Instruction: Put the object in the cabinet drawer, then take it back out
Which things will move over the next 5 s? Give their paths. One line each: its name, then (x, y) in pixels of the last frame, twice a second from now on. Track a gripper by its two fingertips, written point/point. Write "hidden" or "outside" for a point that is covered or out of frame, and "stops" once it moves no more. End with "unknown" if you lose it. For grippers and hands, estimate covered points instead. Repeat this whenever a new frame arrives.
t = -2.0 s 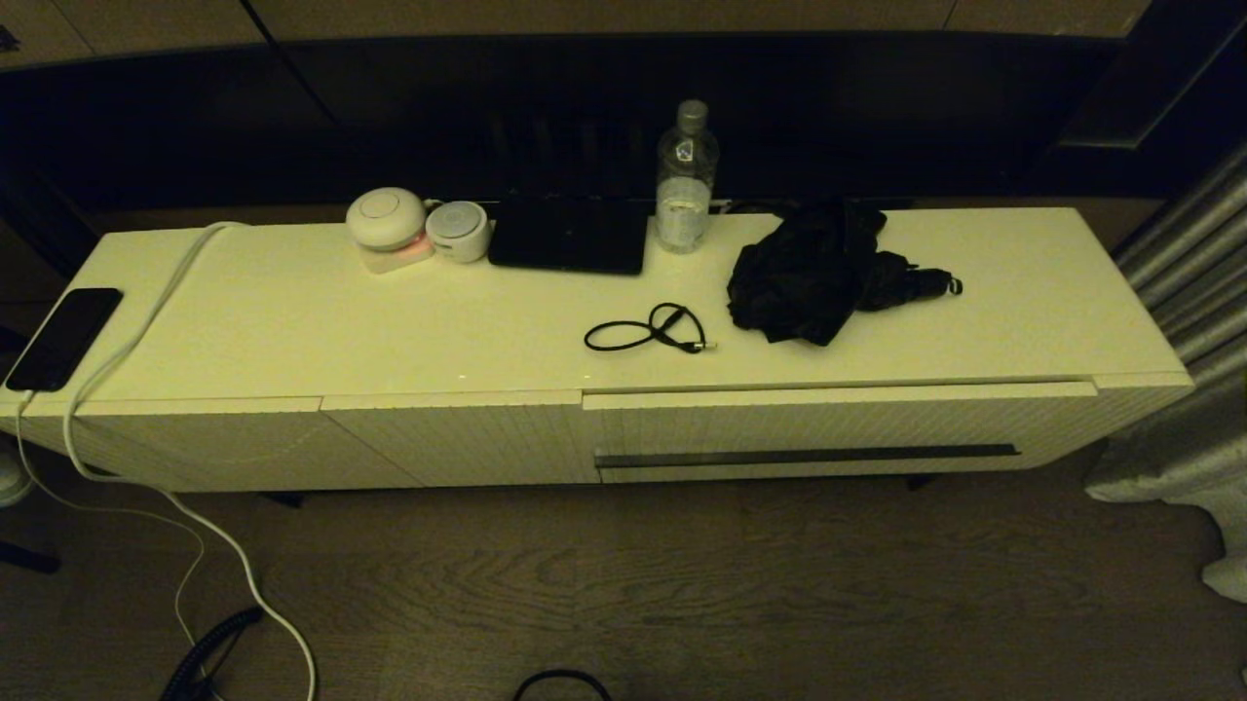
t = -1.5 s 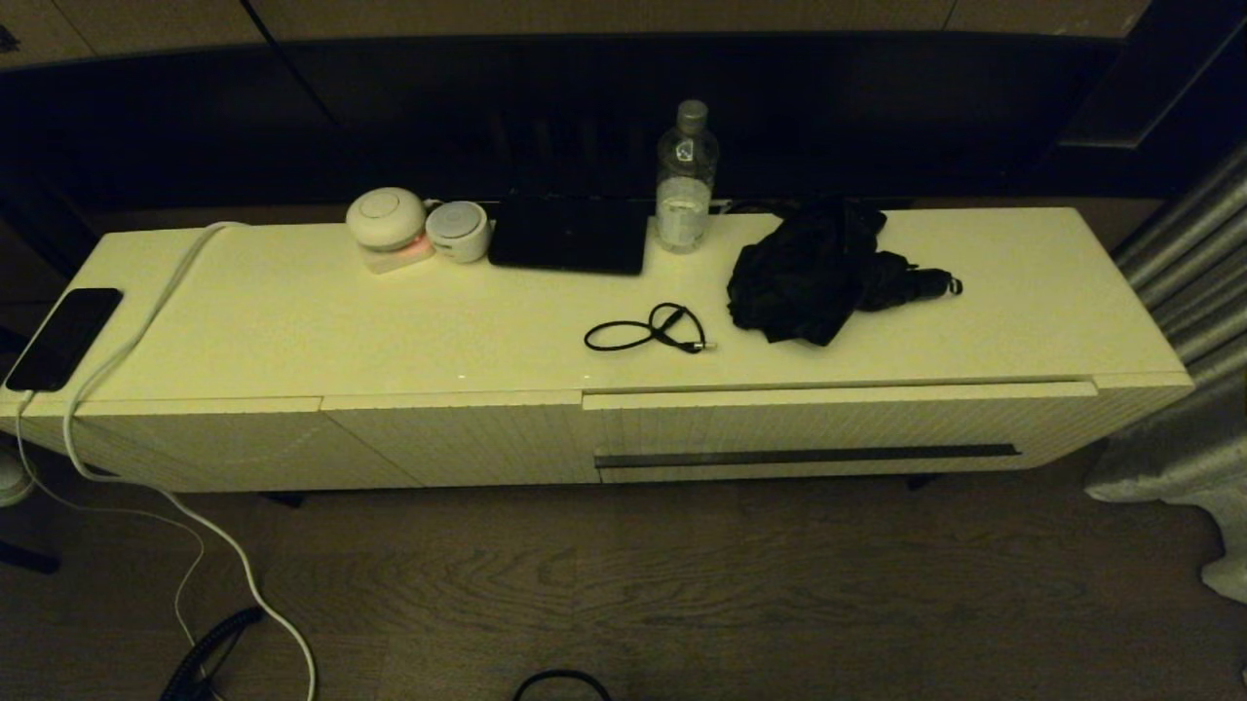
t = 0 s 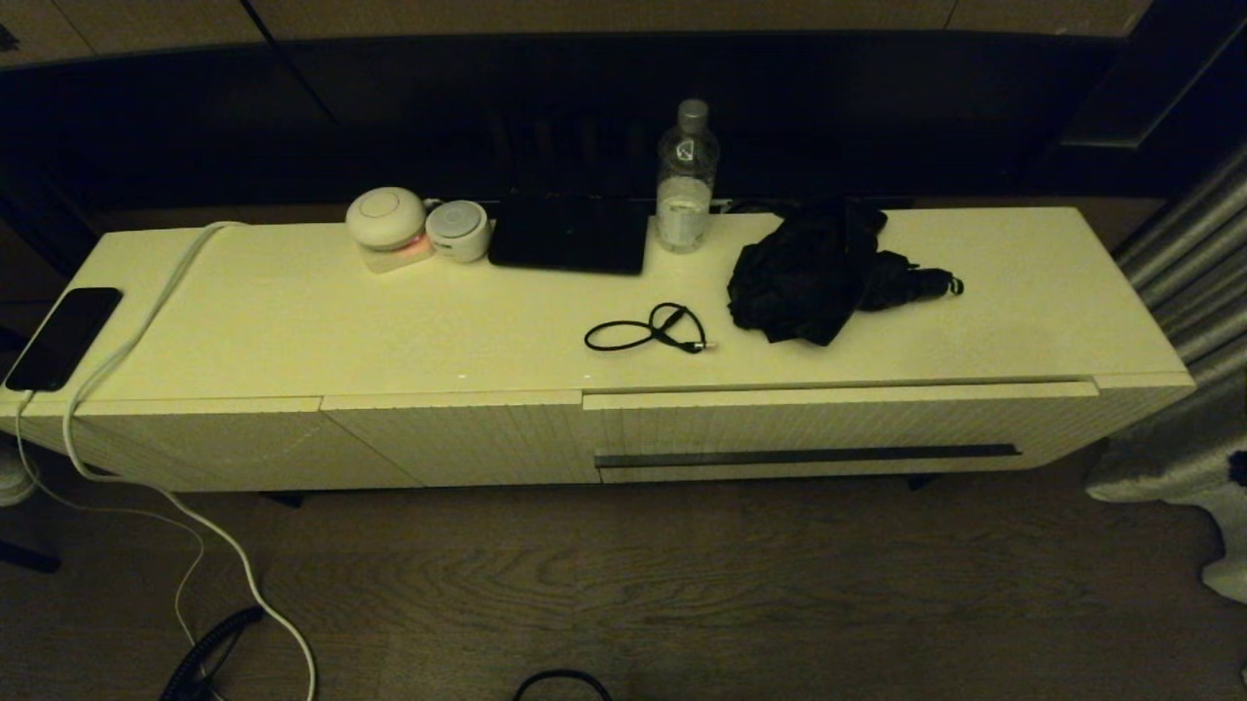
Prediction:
robot's right gripper: (1238, 468)/(1240, 465) (1023, 473)/(1023, 471) (936, 494)/(936, 491) (871, 483)/(871, 481) (862, 510)/(862, 487) (865, 544)/(856, 482) (857, 533)/(849, 462) (844, 523)/(840, 451) (839, 519)/(837, 448) (846, 534)/(845, 462) (862, 576)/(856, 497)

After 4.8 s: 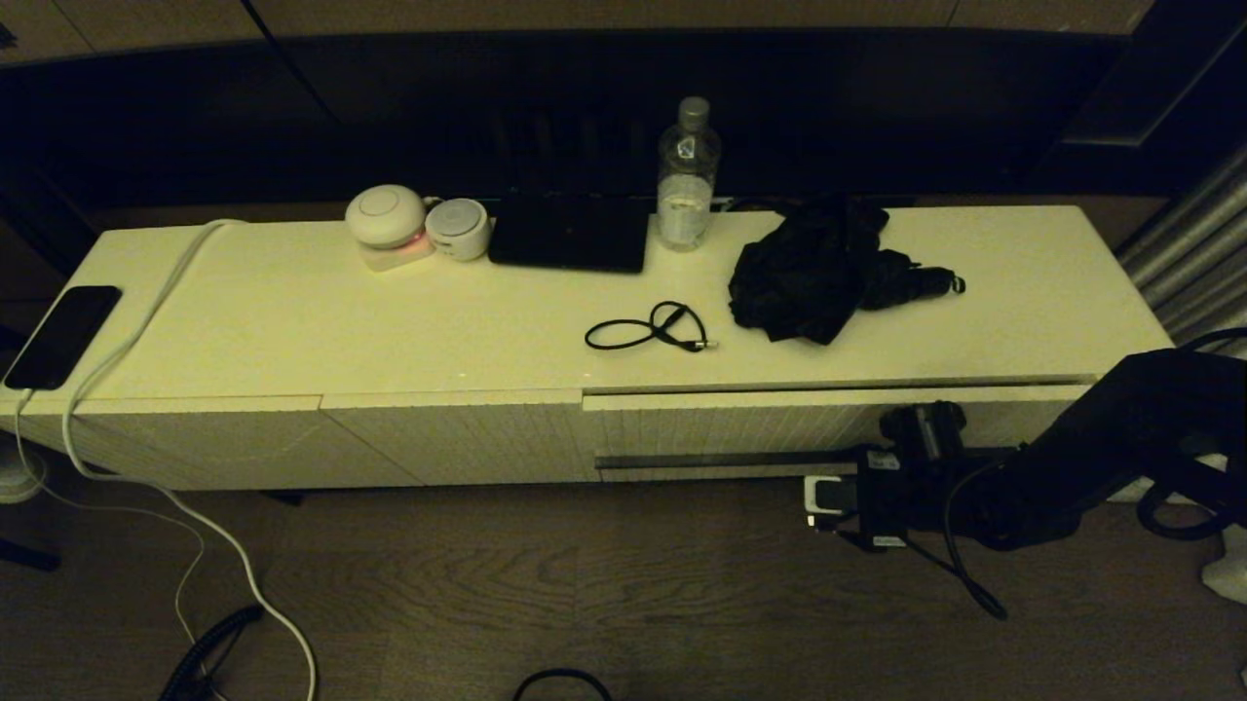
white cabinet drawer: (830, 426) (839, 445) (847, 465) (851, 473) (851, 473) (851, 473) (851, 473) (851, 473) (851, 473) (852, 474) (855, 493)
robot's right gripper: (852, 550)/(849, 475) (871, 598)/(865, 516) (882, 651)/(875, 561) (890, 682)/(881, 582) (927, 665)/(921, 566) (999, 585)/(999, 580) (932, 524)/(932, 521) (873, 483)/(873, 481) (861, 472)/(861, 470) (867, 514)/(867, 513) (883, 571)/(882, 569)

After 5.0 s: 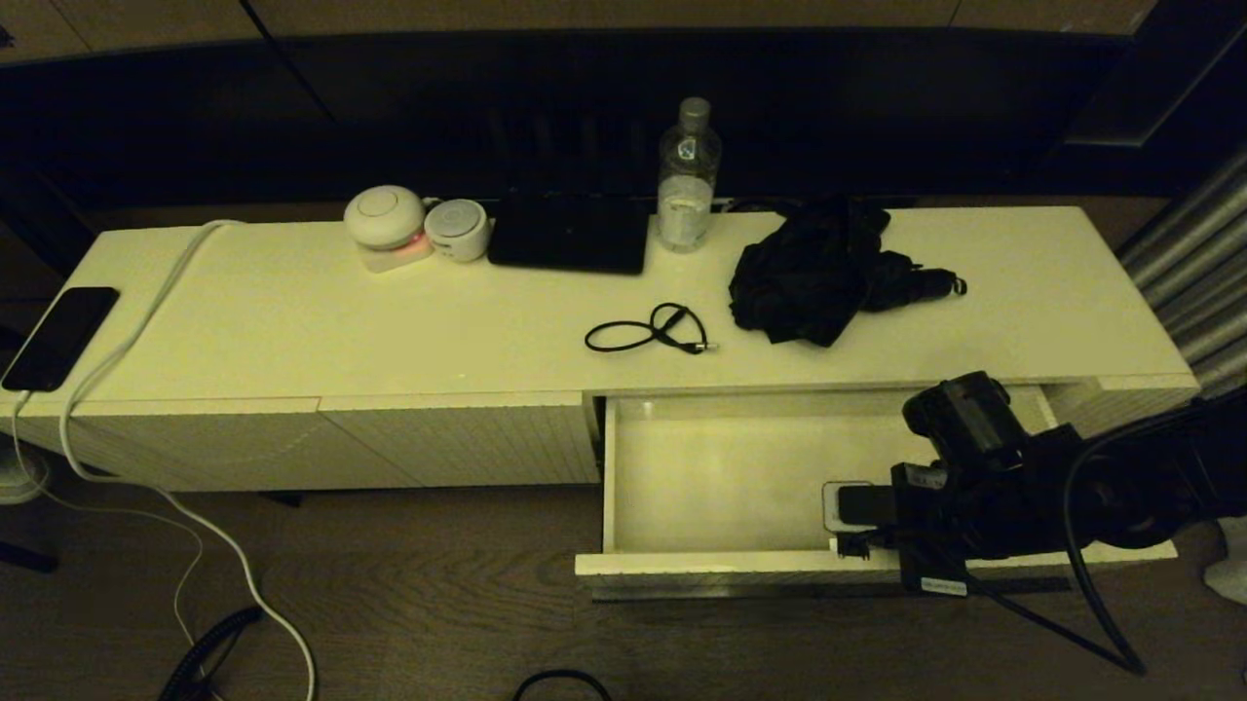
white cabinet drawer: (855, 493) (858, 506) stops
robot's right gripper: (883, 571)/(882, 569) (900, 618)/(899, 615) (907, 626)/(907, 623) (934, 487)/(934, 485) (916, 395)/(920, 348) (883, 385)/(883, 301) (889, 332)/(888, 241) (856, 326)/(863, 238) (839, 300)/(855, 215) (835, 313)/(851, 231) (838, 312)/(849, 262)

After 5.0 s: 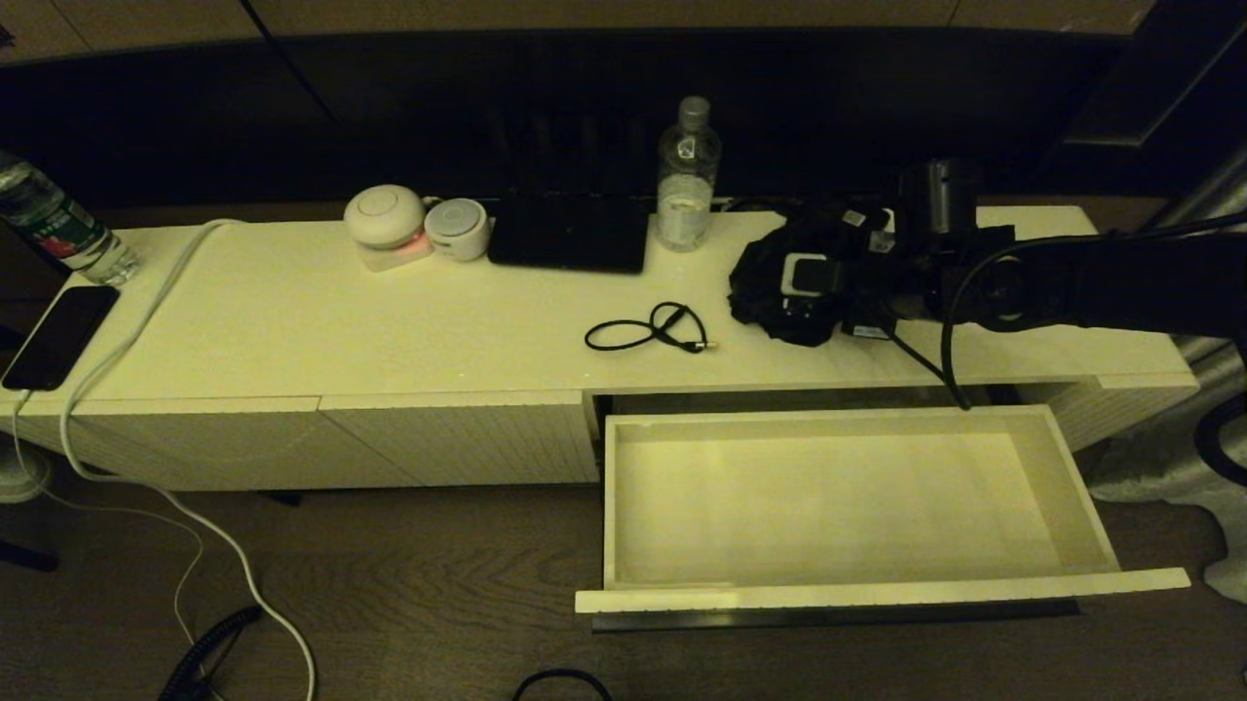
black folded umbrella: (820, 282) (833, 290) (850, 304) (890, 361) (861, 432) (829, 442) (802, 451) (807, 459) stops
robot's right gripper: (838, 312)/(849, 262) (841, 314)/(849, 278) (876, 318)/(884, 280) (928, 398)/(937, 356) (900, 474)/(910, 433) (833, 476)/(842, 442) (823, 478)/(831, 450) (825, 493)/(832, 464) (825, 507)/(836, 450) (855, 451)/(884, 369) (889, 429)/(961, 355)

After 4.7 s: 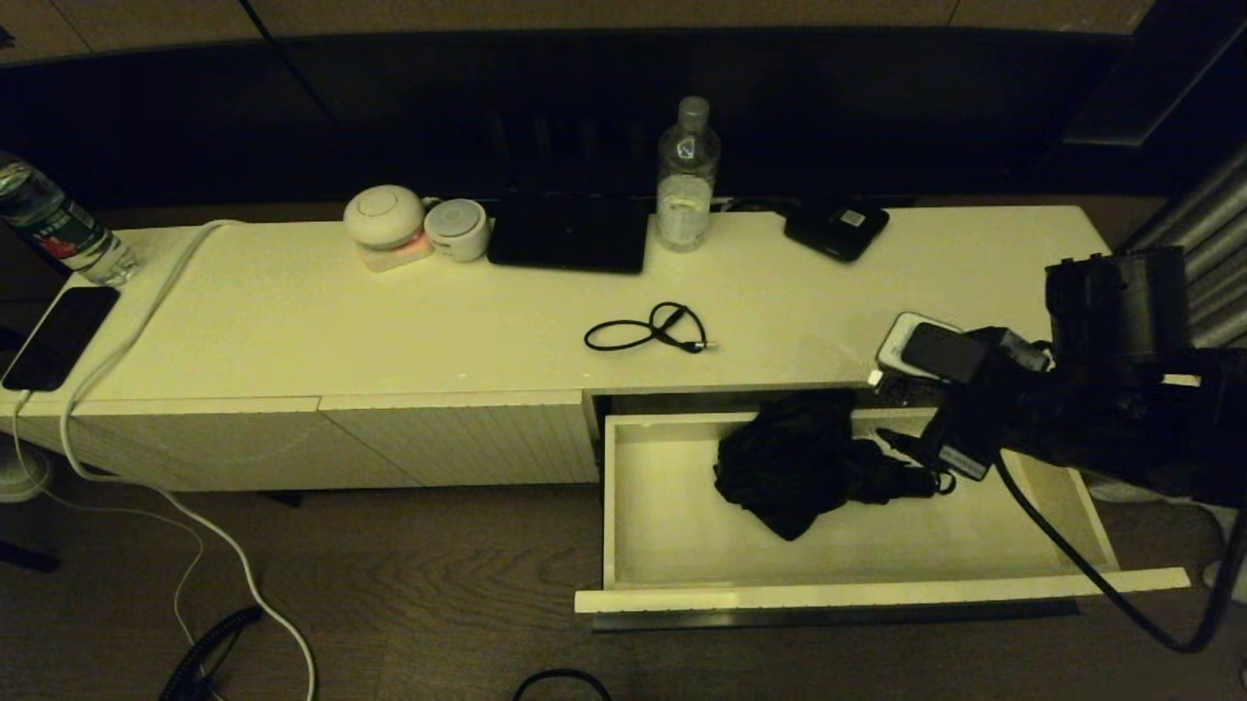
short black cable: (651, 331) (651, 331) (651, 331) (651, 331) (651, 331) (651, 331) (651, 331) (651, 328) (651, 324) (658, 315) (675, 298)
robot's right gripper: (883, 437)/(933, 352) (866, 399)/(956, 343) (780, 336)/(875, 335) (691, 357)/(776, 351) (651, 392)/(727, 354) (649, 371)/(721, 334) (636, 350)/(707, 315) (637, 353)/(705, 317) (642, 350)/(707, 316) (659, 338)/(686, 324) (673, 319)/(674, 319)

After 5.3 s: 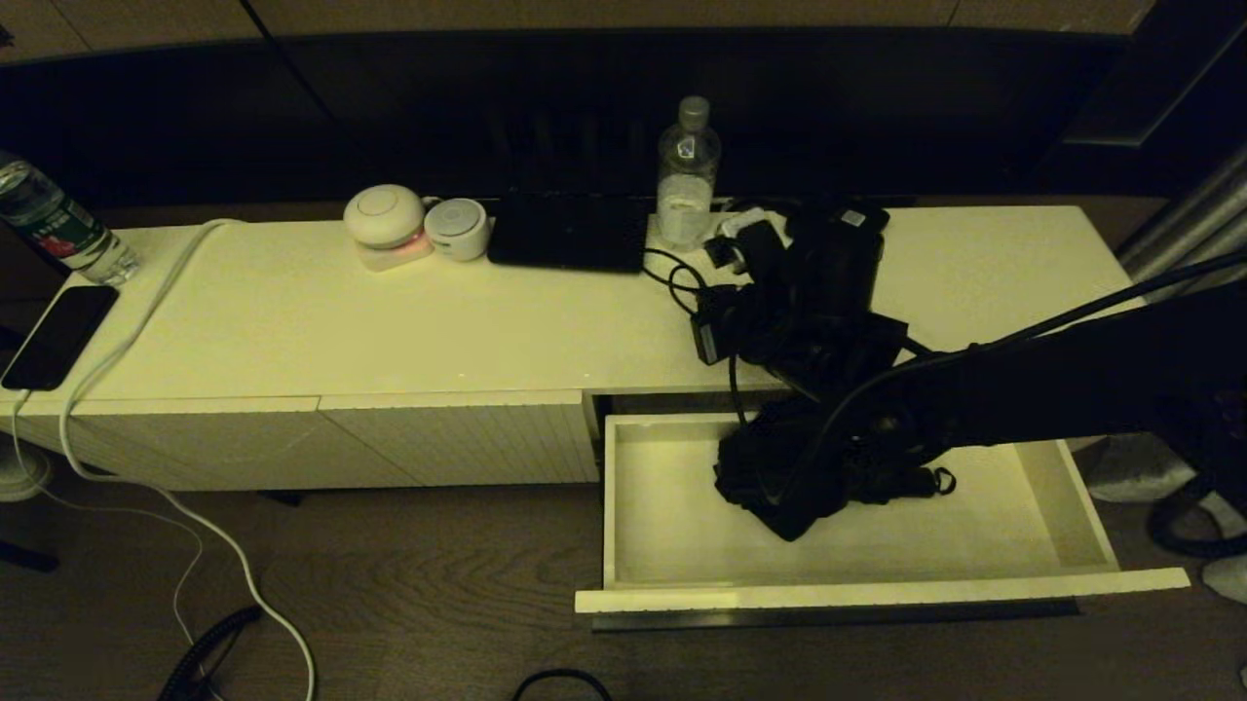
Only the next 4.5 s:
short black cable: (686, 286) (764, 390) (855, 479) (848, 472) (828, 469) (821, 472) stops
robot's right gripper: (698, 297)/(700, 296) (785, 400)/(787, 399) (862, 496)/(864, 495) (860, 466)/(862, 465) (830, 455)/(832, 454) (823, 458)/(825, 458) (804, 460)/(851, 446) (809, 443)/(882, 412) (832, 524)/(904, 476) (907, 638)/(910, 634)

